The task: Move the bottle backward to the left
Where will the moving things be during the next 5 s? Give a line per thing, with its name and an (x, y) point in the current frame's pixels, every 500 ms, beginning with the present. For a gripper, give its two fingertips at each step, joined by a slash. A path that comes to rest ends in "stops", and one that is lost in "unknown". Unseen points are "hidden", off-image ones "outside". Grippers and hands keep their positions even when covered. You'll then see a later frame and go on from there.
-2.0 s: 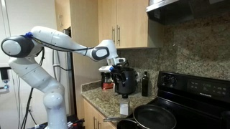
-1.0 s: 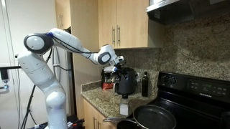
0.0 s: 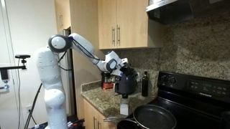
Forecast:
gripper: (133, 77)/(128, 76) (136, 77)/(131, 75) (141, 75)/(136, 73) (142, 76)/(138, 74) (146, 73)/(141, 71) (147, 74)/(143, 73) (148, 76)/(144, 75) (148, 76)/(146, 75) (149, 76)/(147, 75) (147, 74)/(145, 74) (143, 78)/(140, 77)

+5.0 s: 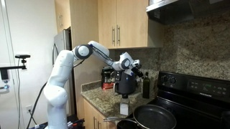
dark green glass bottle: (146, 86) (146, 86) (146, 86) (146, 86) (146, 87) (147, 87) (142, 87) (135, 88) (125, 89) (114, 91) (110, 90)
gripper: (143, 78)/(140, 77) (144, 77)/(140, 76) (146, 75)/(142, 74) (147, 77)/(143, 76) (150, 78)/(147, 77) (151, 78)/(149, 77) (149, 78)/(147, 77) (141, 78)/(139, 78) (133, 80)/(131, 79) (122, 82)/(120, 81) (117, 82)/(114, 81)

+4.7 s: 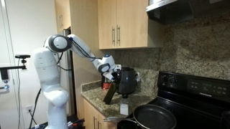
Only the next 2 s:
dark green glass bottle: (111, 92) (110, 89) (110, 87) (109, 86) (106, 85)
gripper: (120, 83)/(118, 81) (116, 82)/(113, 81) (116, 76)/(114, 75) (115, 77)/(113, 76) (109, 74)/(106, 73)

